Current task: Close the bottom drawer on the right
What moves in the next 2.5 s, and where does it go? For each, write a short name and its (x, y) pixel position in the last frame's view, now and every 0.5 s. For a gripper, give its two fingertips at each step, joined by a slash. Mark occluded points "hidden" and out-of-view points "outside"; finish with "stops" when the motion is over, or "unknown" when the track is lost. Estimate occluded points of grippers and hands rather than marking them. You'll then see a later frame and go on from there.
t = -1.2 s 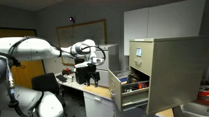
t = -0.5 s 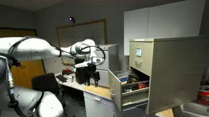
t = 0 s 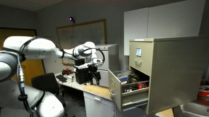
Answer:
beige metal drawer with tools: (129, 88) (129, 88) (129, 88) (129, 88) (130, 88) (135, 87)
gripper: (98, 85)/(92, 85) (99, 84)/(95, 84) (102, 83)/(102, 83) (105, 78)/(105, 78) (109, 76)/(109, 76) (121, 74)/(121, 74)

